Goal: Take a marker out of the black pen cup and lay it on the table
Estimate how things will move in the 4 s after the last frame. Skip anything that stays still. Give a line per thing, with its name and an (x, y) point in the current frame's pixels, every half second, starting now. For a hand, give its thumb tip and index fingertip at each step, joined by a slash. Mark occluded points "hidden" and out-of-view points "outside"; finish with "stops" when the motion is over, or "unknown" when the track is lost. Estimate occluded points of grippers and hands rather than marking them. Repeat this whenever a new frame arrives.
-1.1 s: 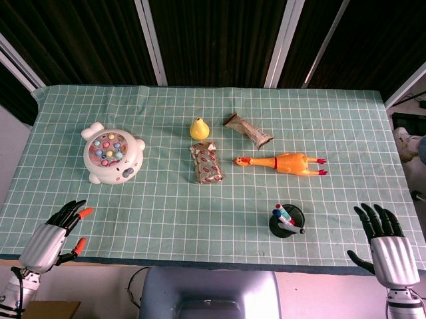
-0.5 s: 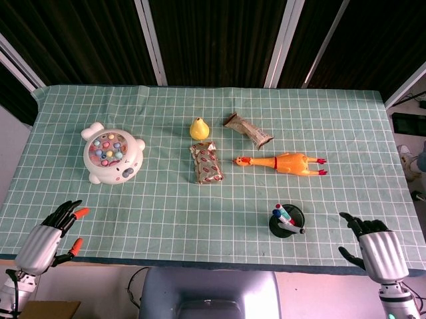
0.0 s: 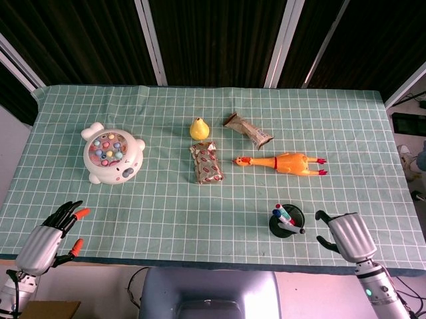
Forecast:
white marker with black cap: (292, 228) (291, 228) (289, 227) (288, 227) (286, 225) (275, 217) (272, 200) (259, 188) (254, 187)
right robot hand: (317, 237)/(316, 217) (303, 231)/(302, 217) (297, 231)/(296, 223) (295, 232)/(293, 224) (293, 231)/(292, 221) (285, 227)/(281, 212) (270, 204)/(265, 186) (260, 191)/(252, 167) (287, 201)/(281, 164)

